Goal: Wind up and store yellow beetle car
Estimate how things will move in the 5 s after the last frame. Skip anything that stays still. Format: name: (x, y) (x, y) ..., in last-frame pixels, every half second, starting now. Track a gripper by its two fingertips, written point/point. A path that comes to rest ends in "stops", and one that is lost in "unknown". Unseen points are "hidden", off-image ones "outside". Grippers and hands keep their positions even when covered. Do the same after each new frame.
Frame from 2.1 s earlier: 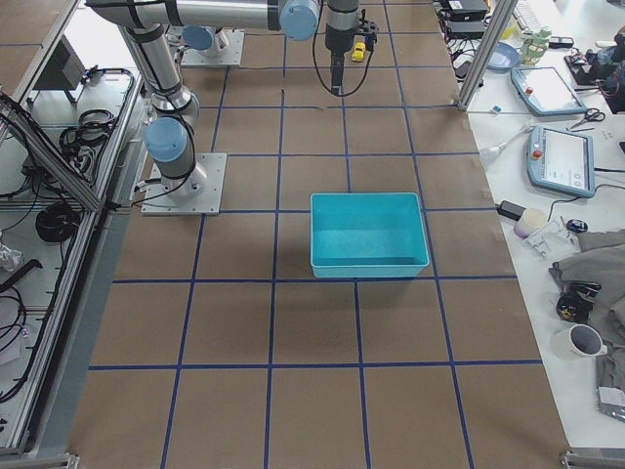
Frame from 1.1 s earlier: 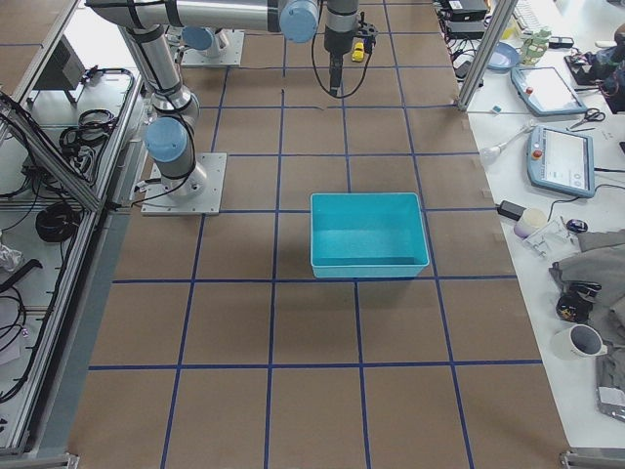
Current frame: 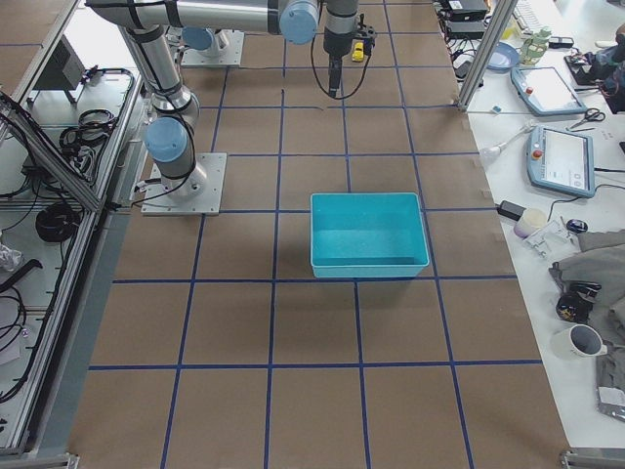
robot's left gripper: outside outside outside (352, 4)/(337, 13) (359, 34)/(340, 36) (368, 50)/(351, 48) (371, 50)/(355, 49) (369, 51)/(352, 50) stops

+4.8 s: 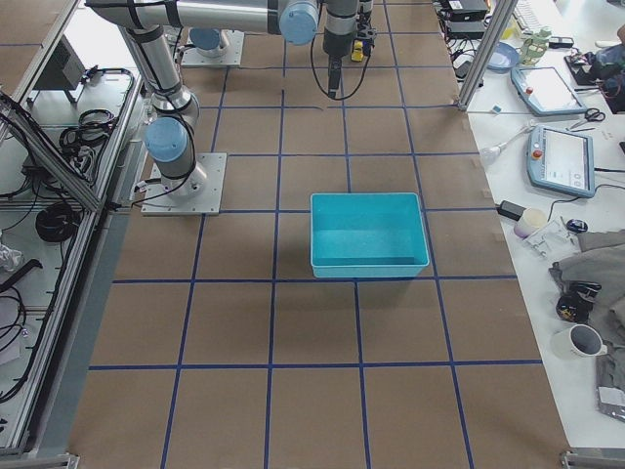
yellow beetle toy car: (358, 52) (358, 47) (357, 42) hidden hidden hidden hidden (366, 148) (369, 158) (372, 171) (375, 183)
robot's left gripper: (364, 54)/(355, 53) (364, 50)/(355, 50) (362, 44)/(353, 44) (361, 37)/(352, 37) (360, 32)/(351, 32) (359, 29)/(350, 29) (365, 24)/(347, 25) (371, 22)/(353, 26) (366, 10)/(356, 18) outside outside
robot's right gripper: (332, 79)/(331, 98) (332, 79)/(331, 98) (332, 79)/(331, 98) (332, 79)/(331, 98) (332, 79)/(331, 98) (332, 79)/(331, 98) (332, 79)/(331, 98) (333, 79)/(332, 98) (335, 82)/(334, 101) (344, 98)/(346, 116) (369, 126)/(386, 140)

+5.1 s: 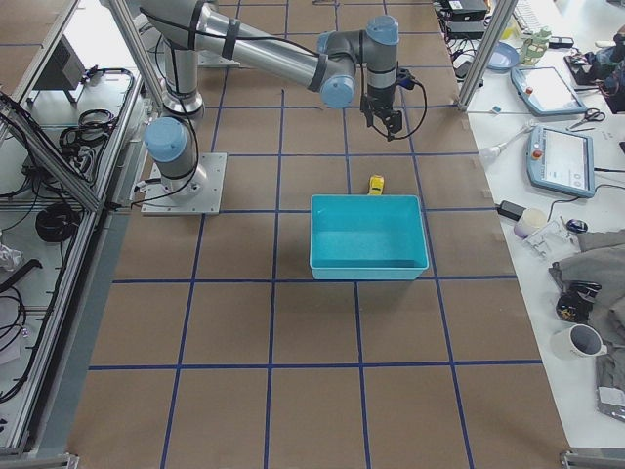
yellow beetle toy car: (376, 186) (376, 186) (376, 186) (375, 186) (372, 186) (373, 181) (386, 165) (389, 173) (379, 212) (371, 231) (363, 238)
robot's right gripper: (372, 129)/(391, 142) (377, 156)/(400, 165) (373, 173)/(397, 183) (367, 178)/(390, 189) (362, 181)/(381, 191) (367, 182)/(378, 187) (382, 154)/(394, 160) (388, 164)/(402, 169) (371, 208)/(385, 212) (366, 232)/(380, 236) (353, 233)/(368, 238)

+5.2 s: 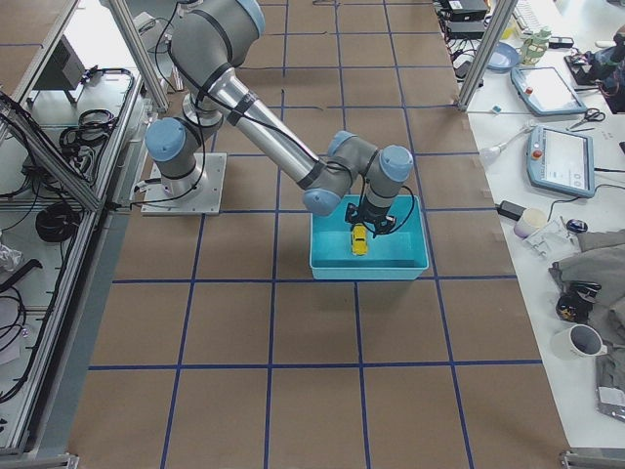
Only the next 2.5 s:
robot's right gripper: (352, 229)/(375, 237) (355, 207)/(384, 218) (359, 150)/(377, 169) (361, 110)/(359, 130) (350, 83)/(342, 101) (343, 70)/(336, 88)

